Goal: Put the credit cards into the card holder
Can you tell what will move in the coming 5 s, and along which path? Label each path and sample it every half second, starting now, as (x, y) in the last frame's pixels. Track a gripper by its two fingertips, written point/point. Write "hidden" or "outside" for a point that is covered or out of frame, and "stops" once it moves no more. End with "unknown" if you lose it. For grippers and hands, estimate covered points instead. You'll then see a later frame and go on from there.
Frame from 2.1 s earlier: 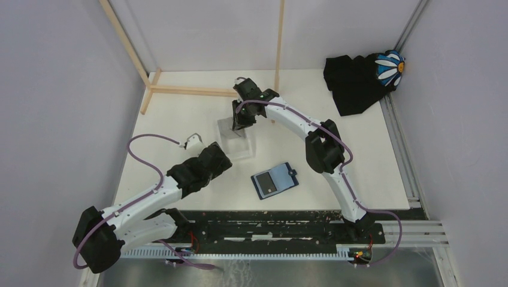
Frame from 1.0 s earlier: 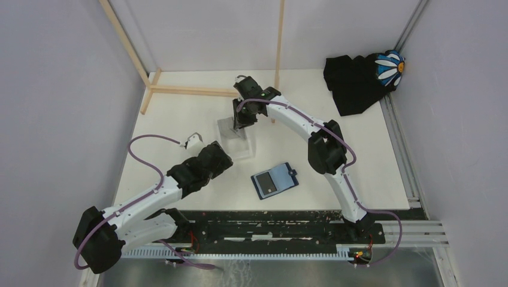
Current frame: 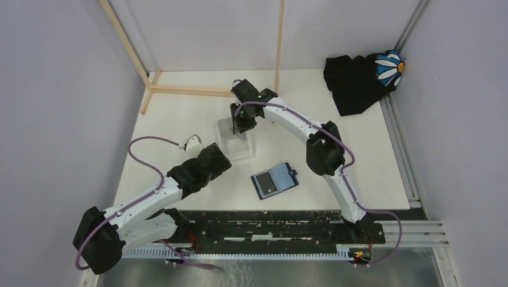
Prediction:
robot's right gripper: (234, 132)/(240, 131) (235, 131)/(240, 130) (233, 131)/(239, 130) (236, 131)/(239, 131) (239, 130)/(240, 130) (245, 127)/(245, 127) (243, 127)/(244, 126) (243, 133)/(245, 133) (244, 138)/(246, 137) (245, 136)/(246, 135) (245, 131)/(245, 131)

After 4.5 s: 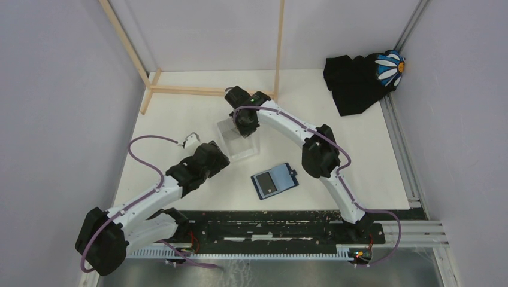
grey credit card with black stripe: hidden (240, 129) (241, 128) (241, 127) (247, 133) (257, 150) (256, 162) (254, 169) (256, 171) stops
robot's left gripper: (211, 168)/(226, 158) (211, 168)/(226, 158) (212, 168)/(227, 158) (213, 164)/(228, 154) (217, 156)/(233, 148) (233, 152)/(247, 152) (245, 160)/(255, 164) (251, 165)/(256, 168) (254, 168)/(254, 168) (252, 165)/(252, 165) (260, 173)/(260, 173)
robot's right gripper: (245, 136)/(246, 135) (245, 131)/(245, 131) (246, 130)/(246, 130) (248, 128)/(248, 128) (256, 135)/(256, 135) (265, 157)/(265, 157) (262, 169)/(262, 169) (261, 172)/(261, 172) (264, 174)/(264, 174) (262, 166)/(269, 165) (290, 163)/(298, 162)

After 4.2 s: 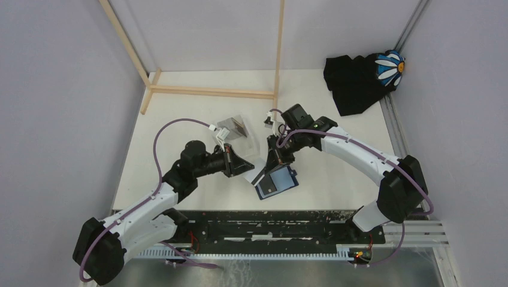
grey credit card with black stripe: (256, 171) (257, 172) (258, 173) (259, 174) (260, 175) (261, 176) (263, 177) (264, 178) (265, 179) stops
robot's left gripper: (254, 167)/(254, 167) (251, 168)/(251, 168) (269, 175)/(269, 175) (271, 178)/(271, 178) (262, 179)/(262, 179) stops
robot's right gripper: (264, 173)/(265, 173) (272, 159)/(280, 157) (301, 169)/(305, 168) (303, 173)/(305, 172) (301, 177)/(302, 176) stops

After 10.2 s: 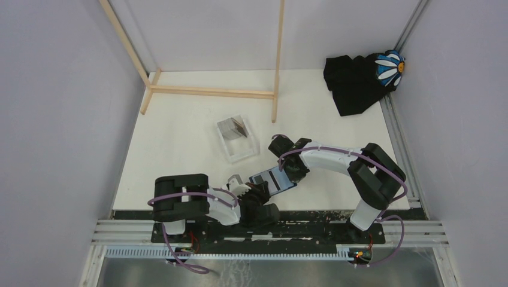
grey credit card with black stripe: (268, 182) (267, 184) (267, 186) (266, 188) (266, 190) (266, 191) (265, 193) (265, 195) (266, 192) (265, 190) (259, 189)
blue card holder: (273, 182) (273, 183) (272, 185) (272, 186) (271, 188) (271, 189) (270, 191) (270, 193) (270, 190) (270, 189) (266, 189)
robot's left gripper: (266, 182)/(266, 182) (264, 185)/(264, 185) (265, 185)/(265, 185) (267, 185)/(267, 185) (267, 189)/(267, 189) (265, 192)/(265, 192) (262, 193)/(262, 193) (261, 194)/(261, 194) (262, 194)/(262, 194) (262, 188)/(262, 188) (256, 185)/(256, 185)
robot's right gripper: (297, 180)/(297, 180) (297, 181)/(297, 181) (295, 181)/(295, 181) (295, 181)/(295, 181) (294, 182)/(294, 182) (292, 182)/(292, 182) (292, 182)/(292, 182) (292, 182)/(292, 182) (292, 183)/(292, 183) (292, 182)/(292, 182) (280, 182)/(283, 181)

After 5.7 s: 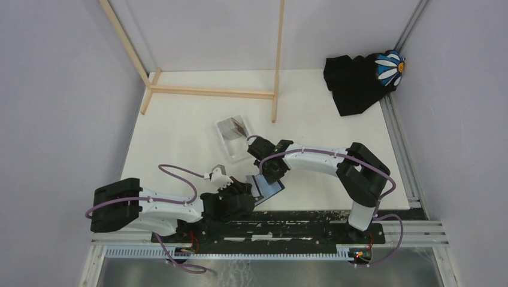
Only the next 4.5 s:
grey credit card with black stripe: (252, 189) (255, 192) (258, 195) (257, 195) (256, 193) (256, 192) (257, 191) (258, 191) (260, 191) (264, 193)
robot's left gripper: (250, 184)/(250, 184) (255, 183)/(255, 183) (256, 194)/(256, 194) (255, 196)/(255, 196) (251, 192)/(251, 192) (253, 191)/(253, 191) (253, 190)/(253, 190) (256, 189)/(256, 189) (257, 190)/(257, 190) (260, 192)/(260, 192)

